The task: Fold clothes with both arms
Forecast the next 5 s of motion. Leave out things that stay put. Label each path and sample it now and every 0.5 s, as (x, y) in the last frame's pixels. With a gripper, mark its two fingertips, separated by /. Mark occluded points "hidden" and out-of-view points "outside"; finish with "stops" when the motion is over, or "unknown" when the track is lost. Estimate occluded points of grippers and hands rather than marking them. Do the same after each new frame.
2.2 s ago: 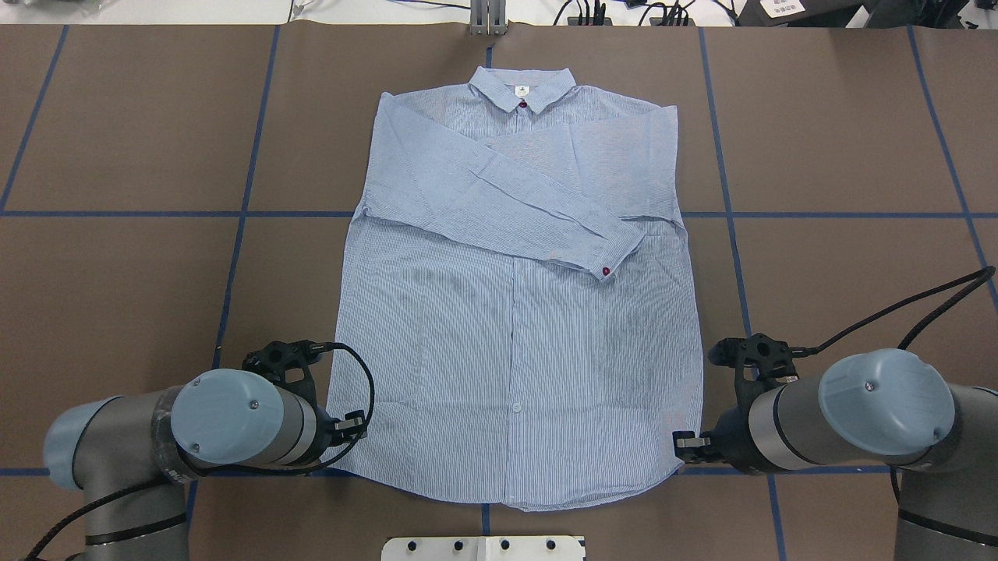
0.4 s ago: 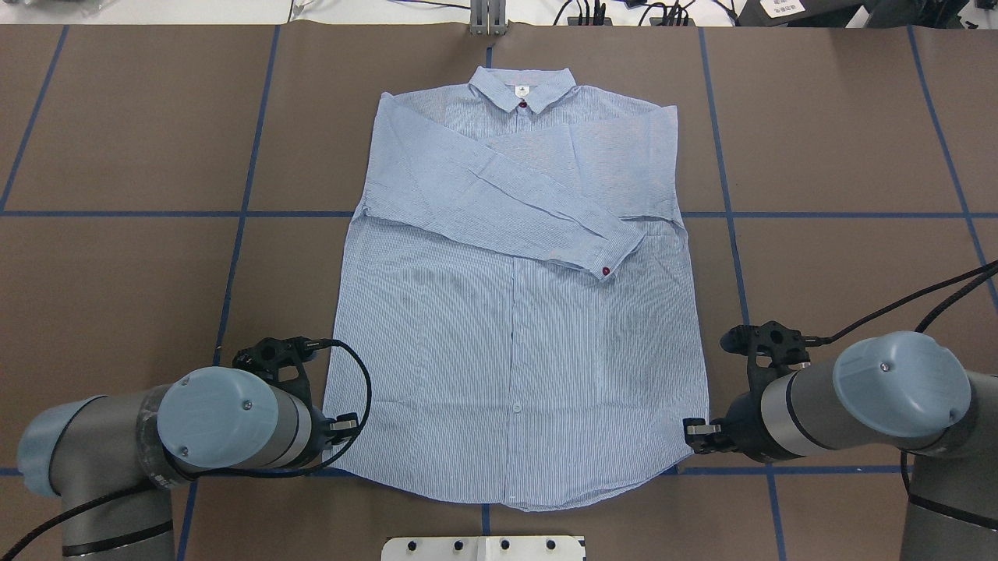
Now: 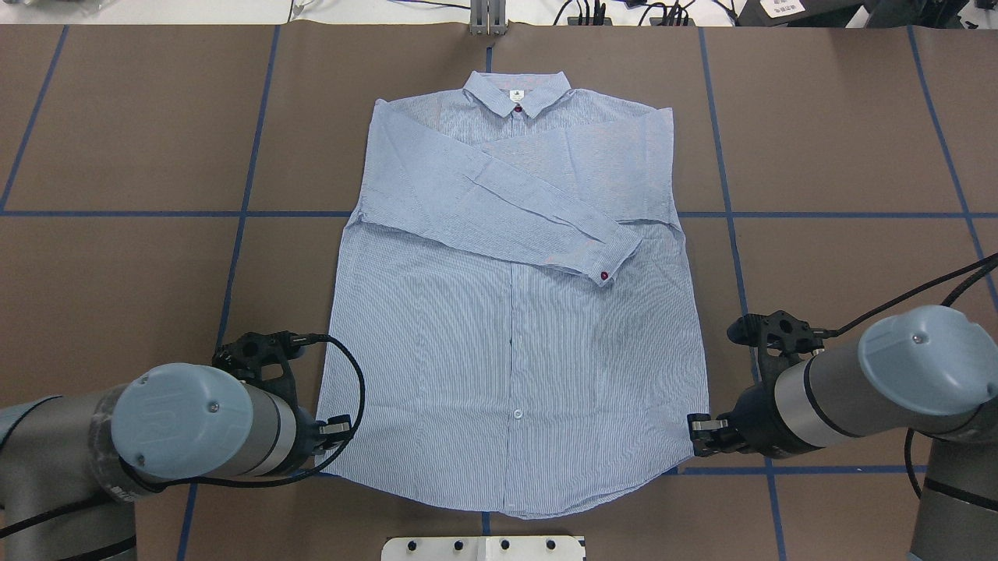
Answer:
light blue striped shirt: (516, 304) (513, 312) (515, 314) (517, 315) (518, 312) (518, 305) (518, 299) (518, 297) (518, 302) (527, 325) (528, 343)
robot's left gripper: (319, 445)/(320, 445) (315, 450)/(316, 450) (313, 451)/(314, 451) (311, 451)/(312, 451) (310, 447)/(311, 446) (307, 441)/(308, 441) (306, 440)/(307, 440) (307, 439)/(308, 439) (311, 450)/(312, 450) (308, 462)/(309, 462) (293, 484)/(294, 483)
robot's right gripper: (697, 448)/(698, 448) (708, 452)/(709, 452) (724, 446)/(725, 446) (732, 438)/(733, 439) (736, 434)/(737, 434) (741, 432)/(743, 432) (743, 427)/(745, 428) (744, 423)/(745, 424) (745, 425)/(746, 425) (775, 446)/(776, 446) (801, 463)/(802, 464)

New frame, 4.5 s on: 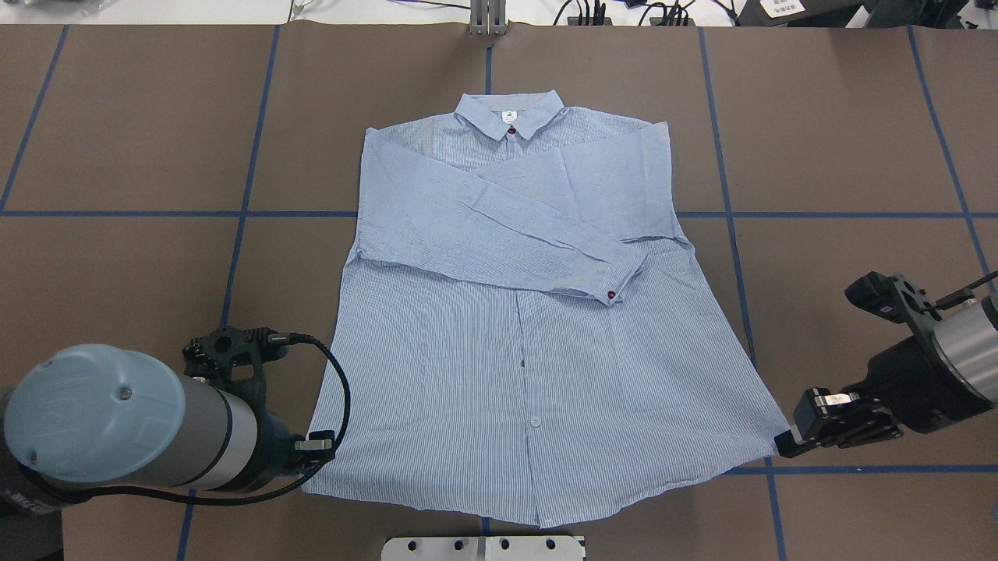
light blue striped shirt: (527, 326) (528, 343) (530, 361) (528, 361) (520, 345) (519, 316) (522, 286) (525, 270) (524, 261) (527, 254) (528, 247)
robot's left gripper: (308, 463)/(309, 462) (293, 485)/(294, 484) (282, 513)/(283, 513) (285, 517)/(286, 517) (301, 493)/(302, 492) (301, 434)/(302, 434) (300, 368)/(302, 368) (315, 303)/(316, 302) (337, 240)/(338, 240) (347, 197)/(347, 197) (350, 176)/(351, 176)
robot's right gripper: (776, 447)/(777, 447) (802, 464)/(803, 464) (816, 474)/(817, 474) (810, 459)/(811, 459) (779, 398)/(780, 398) (757, 346)/(758, 347) (743, 297)/(744, 297) (730, 240)/(731, 240) (713, 197)/(713, 197) (707, 175)/(708, 175) (710, 159)/(711, 160)

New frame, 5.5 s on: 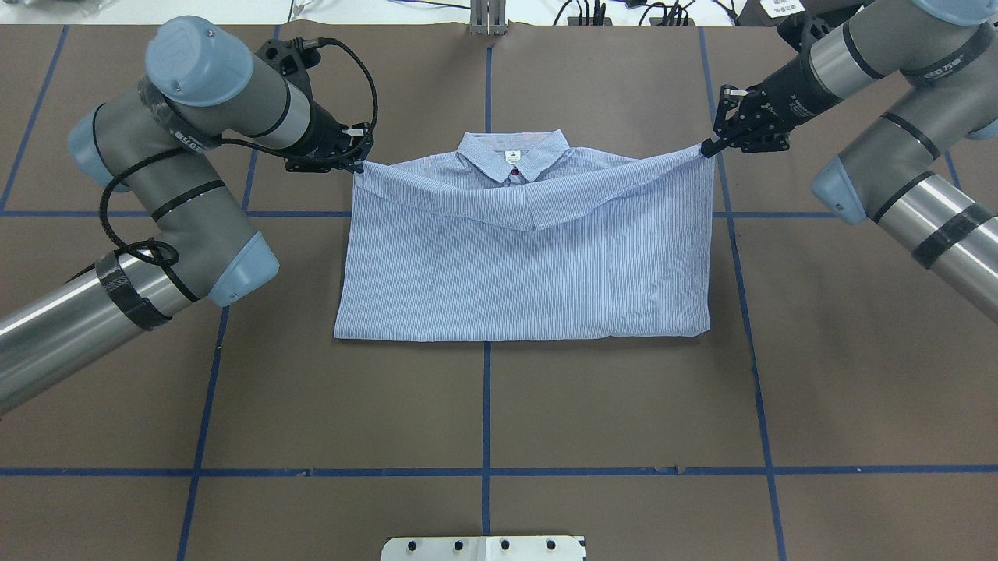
robot's left gripper: (357, 168)/(358, 168) (346, 169)/(346, 168) (338, 171)/(338, 171) (329, 174)/(355, 166) (309, 169)/(362, 152) (310, 166)/(365, 148) stops
robot's right gripper: (702, 151)/(703, 152) (694, 151)/(694, 152) (683, 154)/(683, 154) (677, 149)/(693, 159) (686, 156)/(728, 184) (674, 235)/(719, 256) (658, 280)/(704, 297) (663, 286)/(709, 302) (666, 292)/(701, 304) (680, 298)/(686, 300) (691, 312)/(691, 312)

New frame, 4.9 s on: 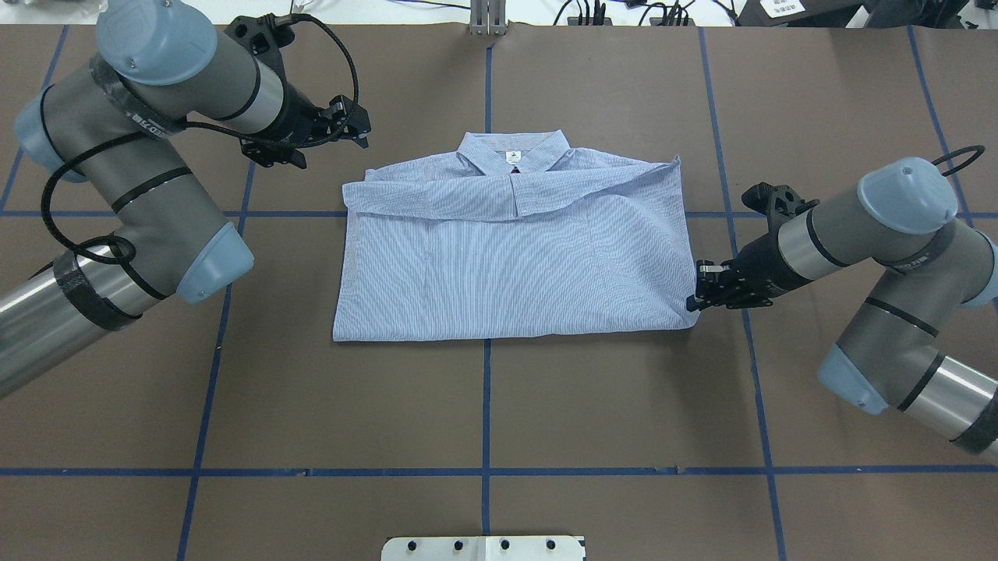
light blue striped shirt: (518, 245) (534, 266) (569, 306) (624, 391) stops
robot's left gripper: (306, 162)/(362, 143) (305, 161)/(361, 142) (304, 162)/(360, 143) (305, 161)/(361, 143) (315, 191)/(373, 174) (382, 323)/(438, 297) (399, 392)/(453, 360) (396, 395)/(447, 366) (394, 396)/(443, 367) (395, 395)/(438, 370) (399, 393)/(434, 372)
robot's right gripper: (689, 307)/(689, 308) (710, 371)/(710, 371) (751, 480)/(752, 480) outside (751, 477)/(790, 485) (742, 333)/(789, 352) (739, 303)/(784, 323) stops

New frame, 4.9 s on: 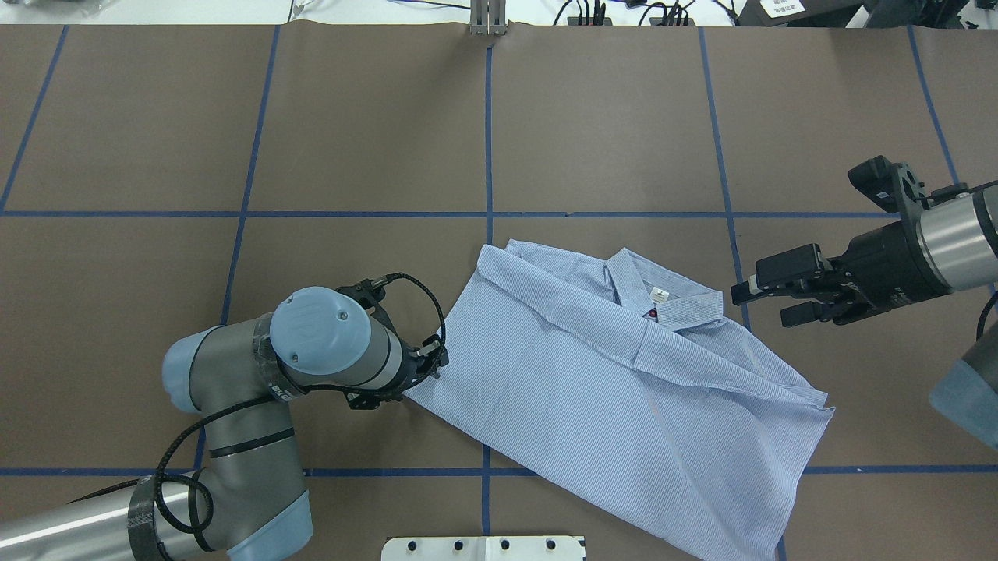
light blue striped shirt: (624, 393) (624, 393) (624, 391) (612, 367) (569, 318) (541, 275) (535, 264) stops
robot's left gripper: (398, 394)/(435, 372) (418, 384)/(423, 381) (423, 368)/(424, 367) (425, 276)/(426, 276) (433, 168)/(433, 168) (434, 109)/(434, 108) (442, 89)/(443, 88) (435, 93)/(458, 78) (389, 120)/(434, 95) (351, 149)/(398, 124) (321, 175)/(371, 152)
robot's right gripper: (733, 298)/(778, 318) (733, 298)/(779, 318) (734, 297)/(779, 318) (734, 293)/(779, 314) (736, 288)/(782, 310) (738, 284)/(783, 305) (739, 279)/(785, 301) (739, 272)/(784, 294) (702, 271)/(749, 290) (630, 261)/(688, 273) (561, 258)/(623, 253)

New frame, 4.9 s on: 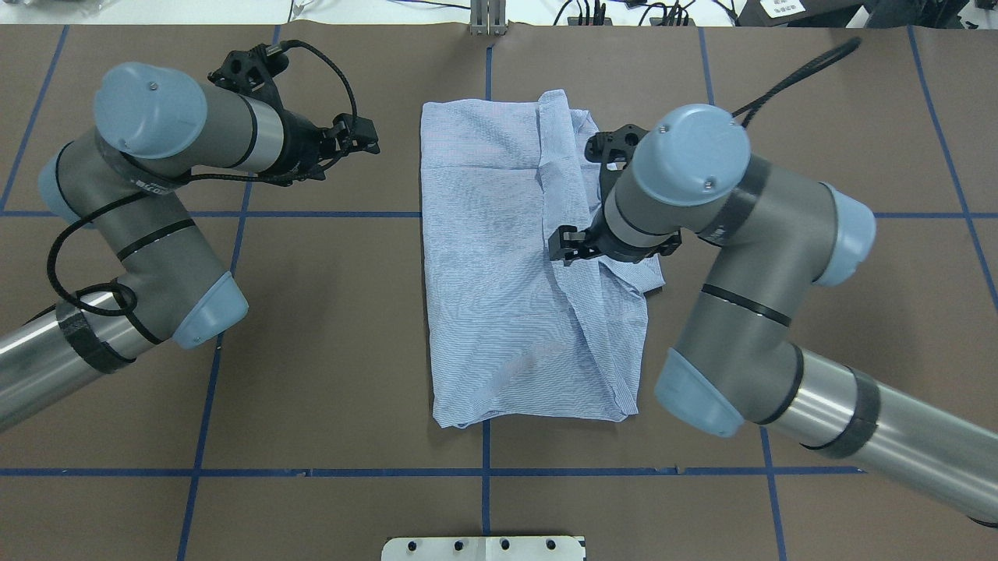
robot's left gripper: (324, 172)/(374, 148) (315, 184)/(366, 161) (318, 188)/(368, 165) (320, 189)/(369, 166) (320, 190)/(369, 166) (322, 190)/(371, 166) (326, 191)/(376, 167) (331, 190)/(381, 165) (341, 192)/(390, 165) stops
robot's right gripper: (569, 260)/(631, 257) (528, 248)/(584, 235) (530, 249)/(584, 231) (533, 255)/(584, 234) (540, 259)/(590, 236) (550, 259)/(600, 236) (573, 246)/(622, 222) (622, 228)/(672, 202) (677, 221)/(729, 192) (662, 207)/(715, 179) (603, 183)/(652, 158)

